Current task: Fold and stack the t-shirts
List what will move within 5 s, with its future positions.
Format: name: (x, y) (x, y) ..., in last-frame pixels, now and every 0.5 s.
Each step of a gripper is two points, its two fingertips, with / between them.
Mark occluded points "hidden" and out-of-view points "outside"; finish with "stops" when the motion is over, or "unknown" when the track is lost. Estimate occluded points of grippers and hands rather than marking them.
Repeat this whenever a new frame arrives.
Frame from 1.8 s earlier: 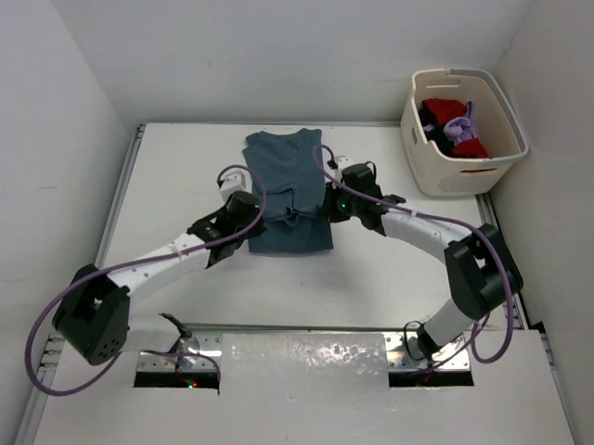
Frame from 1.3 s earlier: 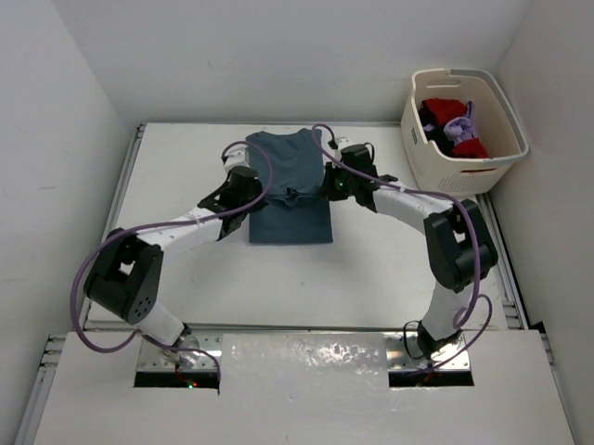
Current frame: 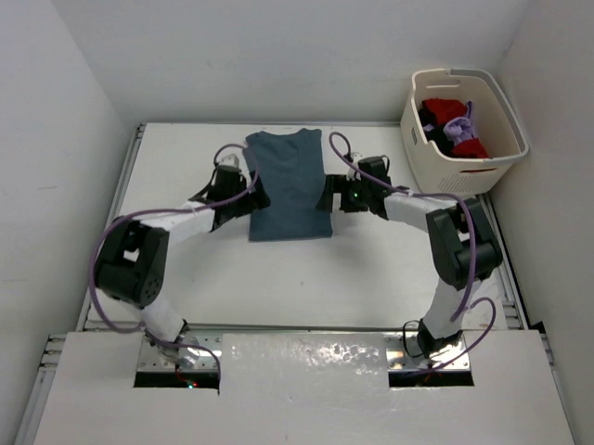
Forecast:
dark teal t-shirt: (289, 184) (289, 184) (287, 186) (286, 188) (285, 188) (292, 198) (298, 200) (298, 191) (298, 183) (297, 178) (297, 176)
robot's left gripper: (242, 210)/(269, 200) (245, 240)/(268, 231) (258, 240)/(262, 239) (257, 244)/(259, 244) (257, 243)/(258, 243) (258, 246)/(259, 246) (260, 242)/(261, 242) (266, 187)/(267, 187) (263, 159)/(264, 158) (263, 151)/(264, 150) (254, 148)/(270, 141)
robot's right gripper: (317, 207)/(342, 206) (317, 227)/(335, 231) (323, 234)/(330, 236) (330, 238)/(330, 238) (318, 235)/(324, 234) (326, 244)/(327, 243) (333, 248)/(334, 248) (336, 192)/(337, 192) (334, 163)/(334, 163) (327, 150)/(327, 150) (315, 139)/(334, 142)

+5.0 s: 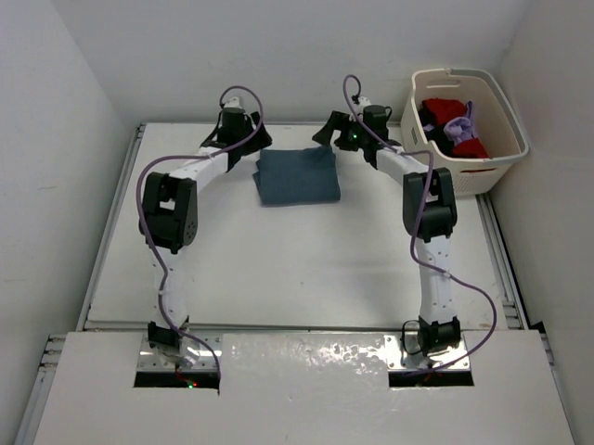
dark teal t-shirt: (297, 176) (297, 176) (297, 176) (297, 176) (297, 176) (297, 177) (296, 178) (296, 178) (281, 174) (249, 167) (218, 160)
robot's left gripper: (252, 147)/(271, 139) (268, 144)/(290, 136) (274, 155)/(295, 147) (266, 150)/(290, 143) (273, 171)/(298, 166) (271, 193)/(295, 187) (249, 187)/(277, 179) (254, 187)/(276, 181) (265, 178)/(267, 178) (210, 157)/(213, 158) (179, 157)/(181, 157)
robot's right gripper: (315, 138)/(335, 141) (310, 133)/(329, 136) (307, 140)/(325, 145) (312, 146)/(331, 150) (304, 156)/(326, 155) (308, 182)/(326, 186) (322, 176)/(341, 179) (328, 189)/(350, 191) (335, 187)/(359, 189) (339, 192)/(363, 192) (339, 192)/(363, 192)

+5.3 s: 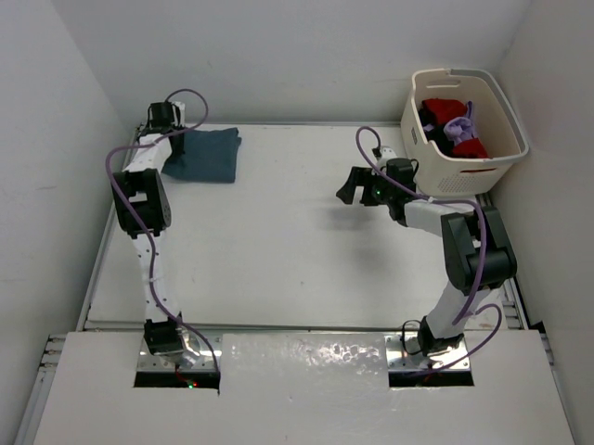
dark teal t-shirt: (200, 156) (188, 154) (183, 153) stops
robot's left gripper: (172, 152)/(174, 152) (159, 150)/(161, 150) (140, 142)/(167, 142) (156, 137)/(186, 135) (198, 135)/(231, 128) (227, 195)/(257, 189) (226, 182)/(257, 176) (225, 181)/(256, 176) (229, 180)/(260, 175) stops
robot's right gripper: (338, 193)/(363, 193) (334, 193)/(358, 194) (333, 193)/(356, 194) (333, 193)/(355, 194) (336, 190)/(360, 191) (355, 187)/(384, 187) (425, 79)/(460, 89) (449, 131)/(456, 133) (461, 116)/(462, 117) (471, 92)/(474, 92) (465, 100)/(470, 101)

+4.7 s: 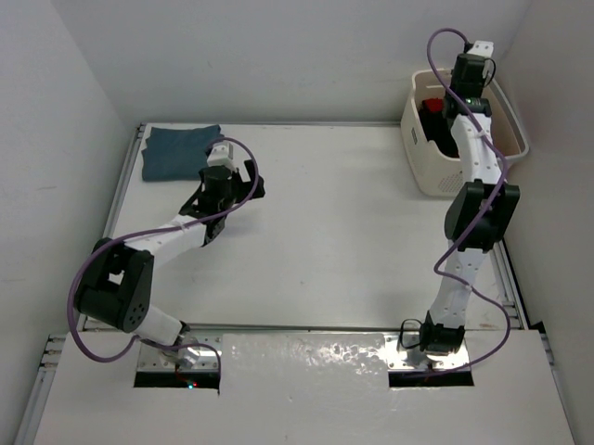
purple t-shirt: hidden hidden (460, 127) (460, 108) (459, 83) (398, 152) (334, 226) (315, 249) (314, 250) (314, 250) (309, 246)
robot's left gripper: (232, 183)/(262, 179) (232, 184)/(262, 180) (232, 185)/(263, 181) (233, 184)/(263, 180) (234, 182)/(264, 178) (227, 178)/(257, 171) (201, 195)/(231, 180) (238, 253)/(264, 248) (267, 261)/(287, 260) (285, 227)/(297, 227) (288, 218)/(289, 218)
robot's right gripper: (464, 98)/(473, 99) (456, 101)/(478, 105) (460, 127)/(479, 134) (466, 122)/(467, 122) (484, 9)/(486, 9) outside (356, 148)/(365, 148) (352, 178)/(380, 173) (351, 187)/(379, 183) (348, 182)/(376, 180) (347, 210)/(374, 209)

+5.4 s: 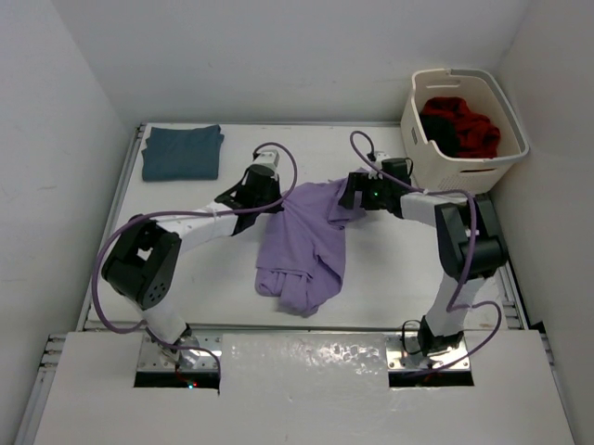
purple t-shirt: (305, 241) (306, 217) (308, 171) (310, 133) (323, 166) (347, 194) (335, 222) (332, 228) (328, 221) (323, 211) (318, 201)
robot's left gripper: (280, 199)/(281, 199) (270, 196)/(272, 196) (234, 116)/(236, 116) (156, 95)/(158, 95) (155, 84)/(157, 85) (216, 134)/(218, 134) (216, 166)/(247, 156) (252, 164)/(279, 162) (245, 180)/(272, 177) (235, 223)/(262, 213) (237, 186)/(266, 176)
robot's right gripper: (341, 202)/(366, 202) (357, 194)/(358, 194) (413, 125)/(414, 125) (501, 68)/(503, 68) (543, 14)/(546, 14) (393, 35)/(394, 35) (337, 138)/(364, 130) (353, 216)/(383, 215) (353, 215)/(382, 215) (347, 168)/(373, 164) (328, 183)/(355, 171)

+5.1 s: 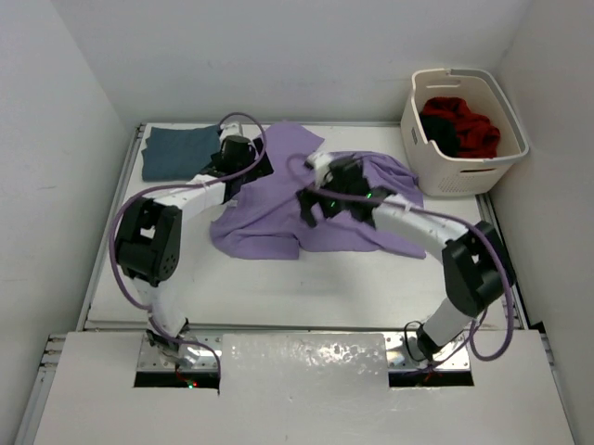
purple t-shirt: (316, 198) (315, 198) (314, 198) (314, 198) (313, 200) (311, 208) (309, 212) (307, 212) (304, 207) (301, 203) (301, 202)
robot's left gripper: (239, 175)/(268, 166) (249, 188)/(276, 181) (249, 186)/(276, 179) (249, 186)/(275, 179) (248, 186)/(275, 179) (247, 186)/(274, 180) (245, 186)/(273, 181) (248, 160)/(276, 155) (234, 157)/(261, 152) (238, 156)/(264, 152) (239, 195)/(269, 188)
robot's right gripper: (303, 216)/(328, 198) (280, 259)/(301, 243) (281, 261)/(297, 250) (279, 264)/(293, 255) (276, 261)/(277, 260) (234, 313)/(235, 310) (261, 287)/(277, 266) (359, 215)/(390, 212) (361, 201)/(390, 199) (367, 199)/(396, 193) (403, 221)/(435, 230)

